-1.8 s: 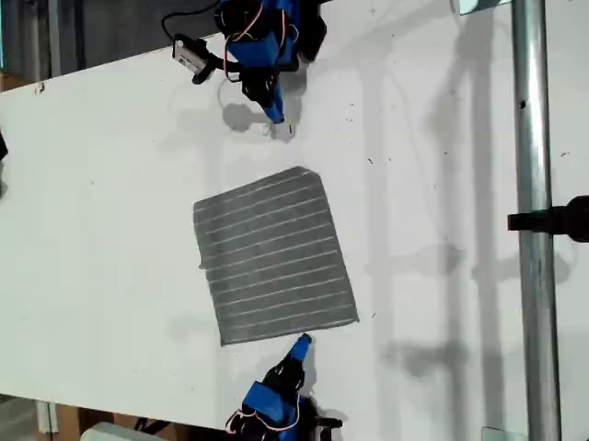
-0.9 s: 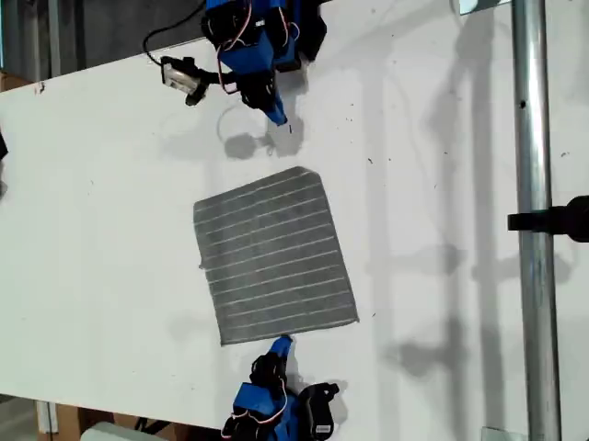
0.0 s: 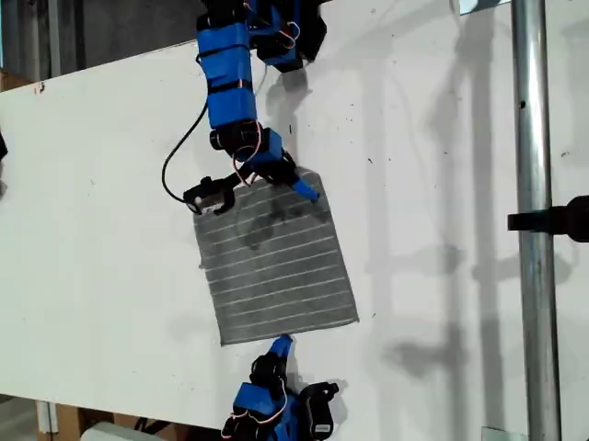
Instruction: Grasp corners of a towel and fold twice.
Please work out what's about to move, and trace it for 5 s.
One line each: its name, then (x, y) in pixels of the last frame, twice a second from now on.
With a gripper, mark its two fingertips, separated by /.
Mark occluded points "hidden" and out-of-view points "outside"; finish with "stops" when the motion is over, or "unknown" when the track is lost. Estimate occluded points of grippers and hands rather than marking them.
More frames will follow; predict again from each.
gray striped towel: (273, 256) (273, 256) (273, 255) (272, 255) (272, 255) (272, 255) (272, 255) (274, 255) (285, 256) (279, 258) (268, 260)
robot's left gripper: (287, 334)/(287, 334) (287, 334)/(287, 334) (287, 334)/(287, 334) (284, 341)/(285, 342) (316, 311)/(310, 324) (332, 306)/(317, 330) (337, 307)/(324, 331) (345, 296)/(341, 305) (346, 304)/(346, 305) (337, 311)/(336, 312) (255, 317)/(255, 318)
robot's right gripper: (291, 172)/(272, 147) (299, 173)/(281, 153) (299, 179)/(297, 177) (298, 182)/(298, 182) (299, 182)/(298, 182) (298, 184)/(298, 184) (298, 184)/(297, 184) (298, 183)/(298, 183) (305, 180)/(305, 180) (308, 184)/(308, 183) (229, 203)/(229, 203)

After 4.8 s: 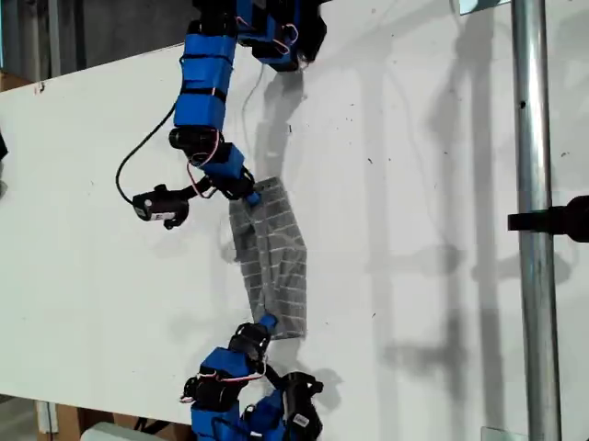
gray striped towel: (271, 259) (265, 261) (260, 263) (258, 261) (265, 258) (268, 258) (267, 254) (266, 247) (265, 240) (280, 189) (280, 198)
robot's left gripper: (278, 311)/(277, 312) (238, 323)/(238, 324) (257, 324)/(257, 324) (277, 331)/(277, 337) (284, 341)/(285, 354) (283, 345)/(285, 356) (320, 361)/(317, 369) (325, 360)/(323, 364) (325, 360)/(322, 364) (327, 357)/(324, 361) (325, 354)/(321, 358)
robot's right gripper: (255, 200)/(254, 199) (204, 211)/(203, 211) (235, 205)/(235, 205) (259, 187)/(252, 177) (241, 160)/(231, 140) (241, 156)/(232, 136) (230, 174)/(226, 148) (245, 177)/(238, 151) (250, 196)/(249, 195) (269, 119)/(268, 118) (263, 171)/(263, 171)

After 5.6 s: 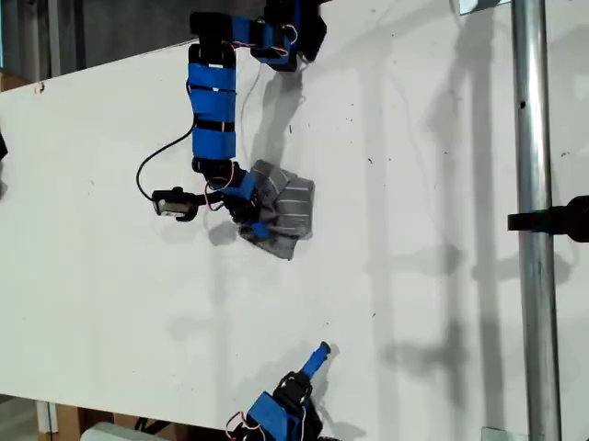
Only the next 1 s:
robot's right gripper: (258, 218)/(255, 200) (237, 177)/(234, 160) (268, 125)/(268, 125)

